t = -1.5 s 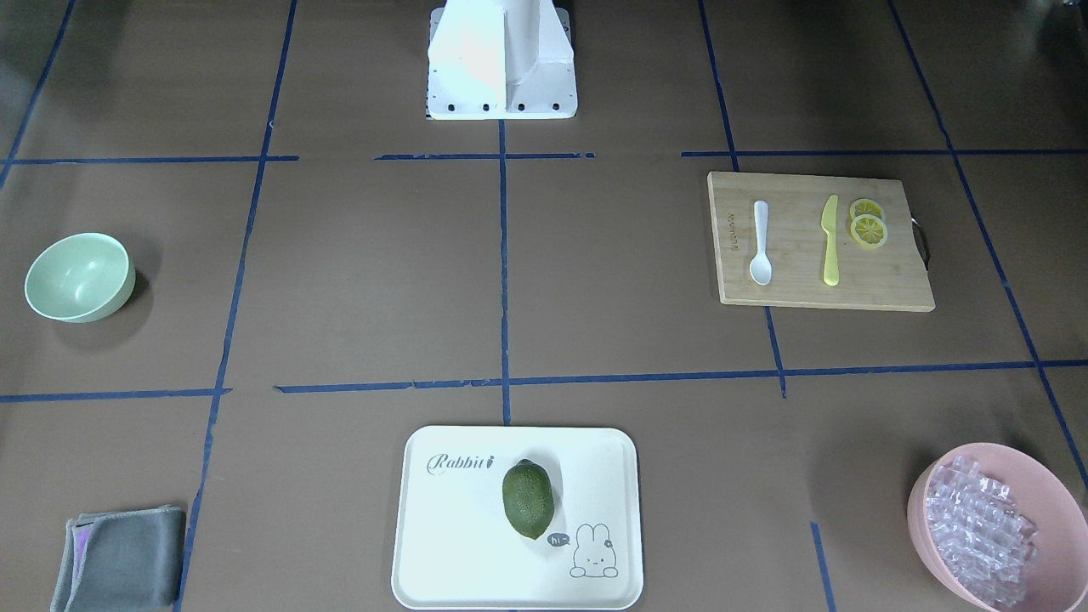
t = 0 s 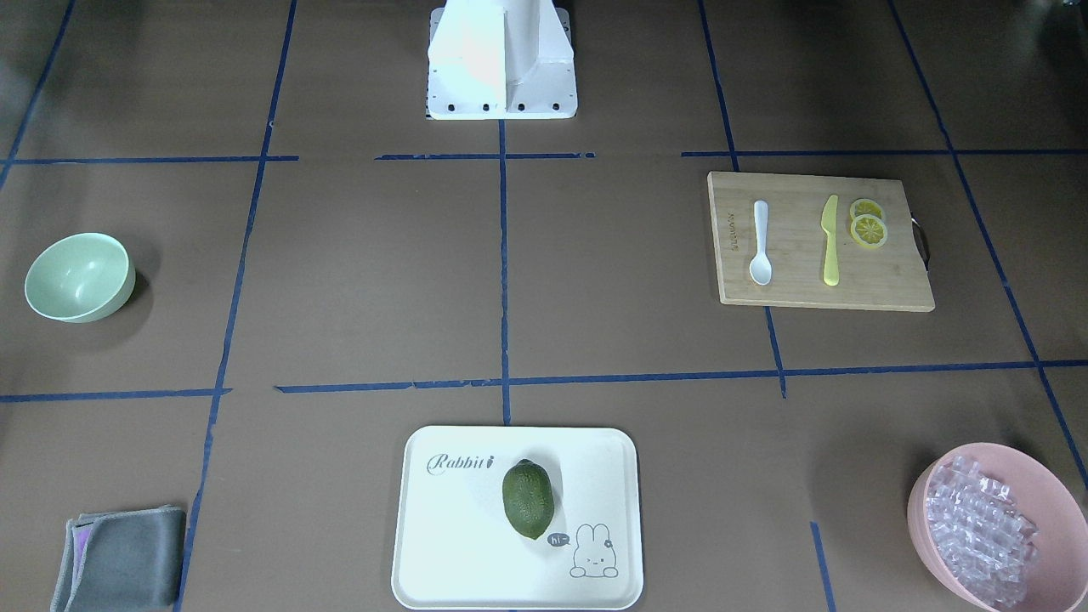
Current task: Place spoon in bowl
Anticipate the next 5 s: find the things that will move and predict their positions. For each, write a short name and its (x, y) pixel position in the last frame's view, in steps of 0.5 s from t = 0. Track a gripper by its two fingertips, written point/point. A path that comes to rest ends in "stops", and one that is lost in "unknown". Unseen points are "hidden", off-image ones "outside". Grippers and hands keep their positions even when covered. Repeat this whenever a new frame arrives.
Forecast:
mint green bowl: (80, 277) (80, 277) (80, 277) (81, 277) (84, 277) (195, 277) (326, 277) (442, 266) (497, 257) (503, 258) (508, 258)
robot's left gripper: outside outside outside outside outside outside outside outside outside outside outside/(1080, 248)
robot's right gripper: outside outside (49, 277)/outside (75, 278)/(19, 278) (65, 280)/(44, 280) (67, 270)/(64, 270) (246, 275)/(243, 275) (424, 257)/(421, 257) (468, 251)/(465, 250) (487, 248)/(459, 244) (456, 248)/(394, 239)

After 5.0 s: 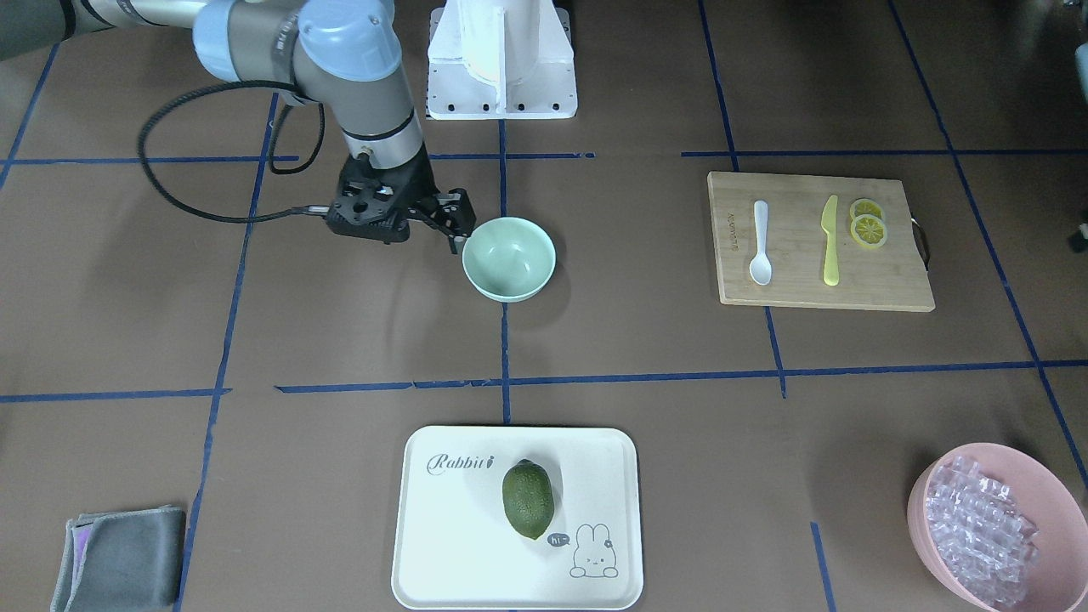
robot's left gripper: outside/(1083, 248) (937, 242)/(876, 248) (826, 231)/(770, 239) (795, 225)/(742, 232) (786, 233)/(733, 240) (783, 236)/(732, 242) (782, 237)/(736, 243) (780, 238)/(740, 244) stops
robot's right gripper: (457, 248)/(396, 239) (330, 251)/(256, 243) (231, 249)/(151, 246) (211, 247)/(130, 245) stops

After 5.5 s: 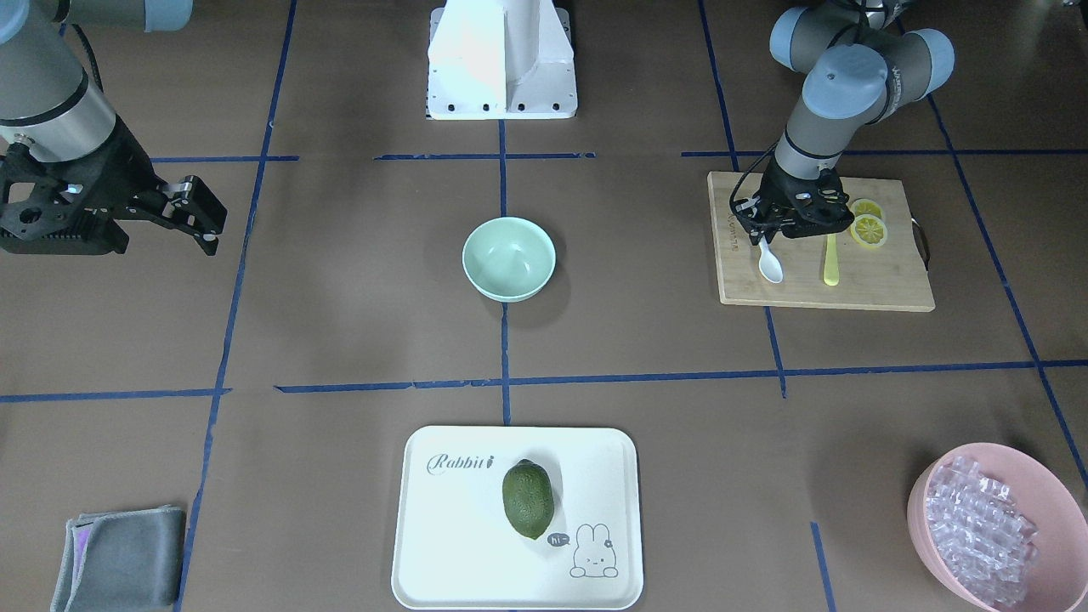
white plastic spoon: (763, 247) (721, 237) (679, 227) (592, 208) (547, 212) (530, 229) (512, 246) stops
robot's left gripper: (765, 242)/(755, 243) (760, 238)/(750, 239) (691, 219)/(681, 221) (586, 194)/(576, 196) (526, 200)/(516, 202) (511, 223)/(501, 224) (512, 226)/(501, 228) (538, 225)/(486, 233) (661, 225)/(596, 230) (892, 244)/(819, 241) outside/(1032, 230)
robot's right gripper: (213, 246)/(132, 244) (212, 246)/(131, 244) (205, 246)/(124, 244) (160, 253)/(77, 252) (42, 252)/outside outside outside outside outside outside outside

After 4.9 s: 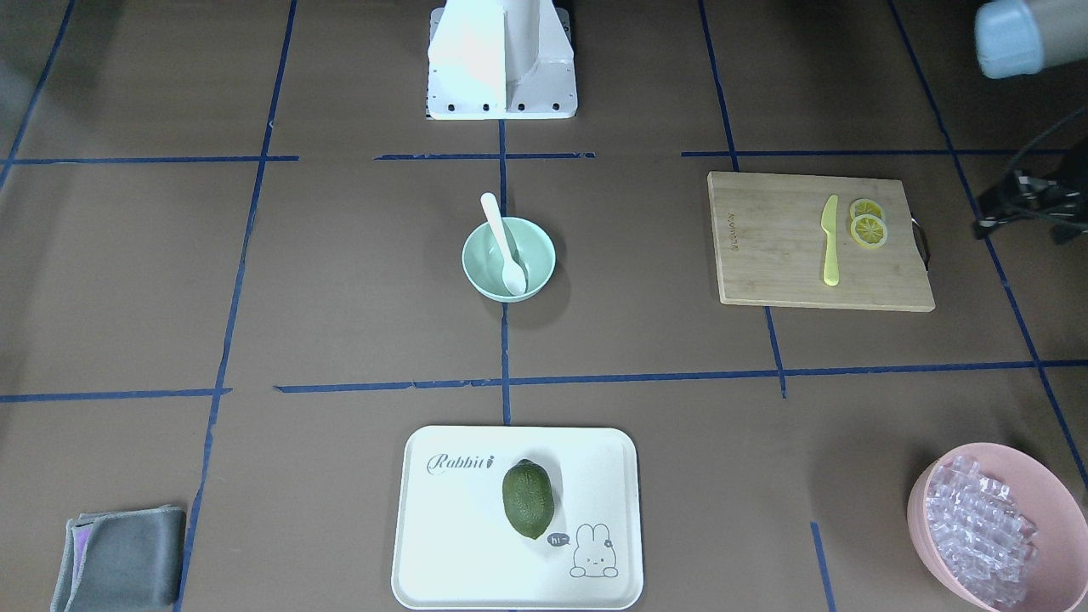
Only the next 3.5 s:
robot's left gripper: (1049, 240)/(975, 235) outside outside outside outside outside stops

